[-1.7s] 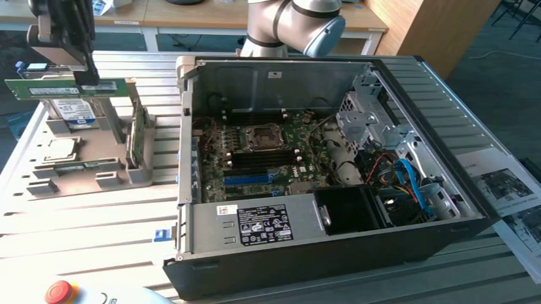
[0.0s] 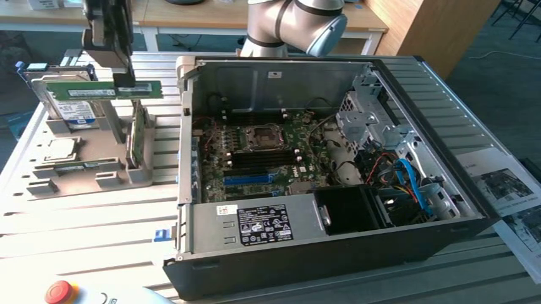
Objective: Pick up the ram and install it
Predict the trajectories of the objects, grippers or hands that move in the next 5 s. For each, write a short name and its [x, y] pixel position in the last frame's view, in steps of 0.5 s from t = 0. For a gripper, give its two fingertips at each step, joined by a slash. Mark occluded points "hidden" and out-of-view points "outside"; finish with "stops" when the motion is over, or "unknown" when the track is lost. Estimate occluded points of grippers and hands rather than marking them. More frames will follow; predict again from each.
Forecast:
green RAM stick: [106, 90] [118, 91] [130, 92] [141, 92] [153, 93] [166, 94] [179, 95] [192, 95] [205, 96] [218, 96] [231, 97]
gripper: [127, 86]/[126, 87] [138, 87]/[137, 87] [149, 87]/[149, 88] [161, 88]/[160, 89] [172, 89]/[172, 89] [185, 89]/[185, 90] [198, 90]/[198, 91] [211, 91]/[211, 92] [224, 91]/[224, 92] [237, 92]/[237, 93] [249, 92]/[249, 93]

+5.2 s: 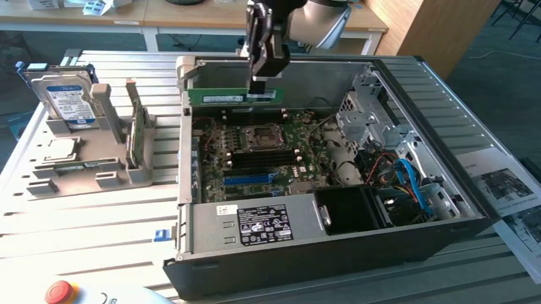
green RAM stick: [236, 97] [241, 98] [246, 98] [250, 98] [252, 98] [254, 97] [255, 98] [255, 99] [255, 99] [257, 97] [259, 94]
gripper: [254, 92]/[254, 93] [263, 92]/[263, 93] [263, 92]/[264, 93] [267, 92]/[268, 93] [272, 92]/[272, 93] [272, 92]/[273, 93] [272, 94]/[273, 95] [272, 95]/[273, 96] [272, 94]/[273, 95] [274, 92]/[274, 93] [275, 89]/[276, 90]

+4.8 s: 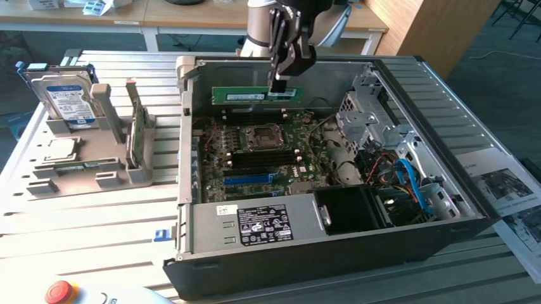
green RAM stick: [258, 95] [260, 92] [263, 89] [266, 86] [268, 83] [269, 81] [270, 81] [270, 82] [270, 84] [269, 88] [269, 91]
gripper: [275, 90]/[275, 91] [277, 88]/[277, 88] [279, 85]/[280, 85] [281, 82]/[282, 82] [284, 79]/[284, 79] [286, 75]/[286, 76] [286, 75]/[286, 75] [286, 76]/[286, 77] [285, 80]/[286, 80] [285, 84]/[285, 84] [284, 87]/[284, 88]

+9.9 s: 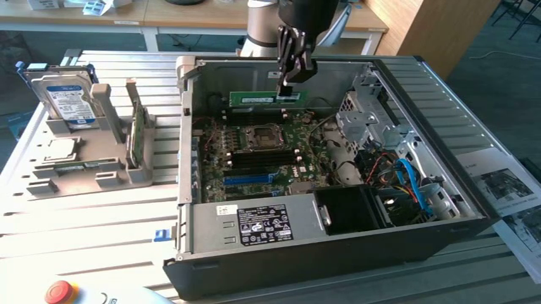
green RAM stick: [268, 99] [268, 101] [267, 103] [267, 105] [267, 106] [267, 107] [268, 108] [268, 109] [268, 111] [268, 113] [267, 115]
gripper: [282, 94]/[282, 95] [281, 98]/[282, 99] [281, 100]/[281, 101] [281, 100]/[281, 101] [281, 100]/[281, 101] [281, 100]/[282, 101] [282, 100]/[282, 101] [282, 103]/[282, 103] [282, 106]/[282, 106] [281, 108]/[281, 109] [281, 111]/[281, 112]

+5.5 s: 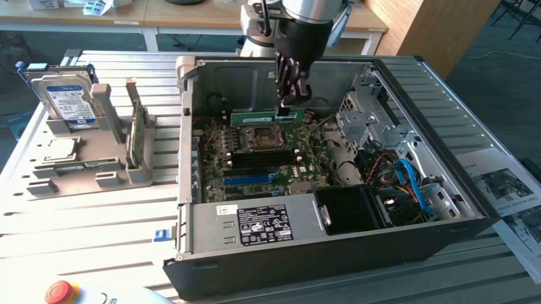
green RAM stick: [267, 117] [267, 120] [267, 123] [266, 126] [266, 129] [266, 130] [266, 132] stops
gripper: [280, 114]/[280, 114] [280, 117]/[280, 117] [279, 119]/[279, 120] [279, 122]/[279, 122] [278, 124]/[279, 125] [278, 127]/[278, 128] [278, 129]/[278, 130] stops

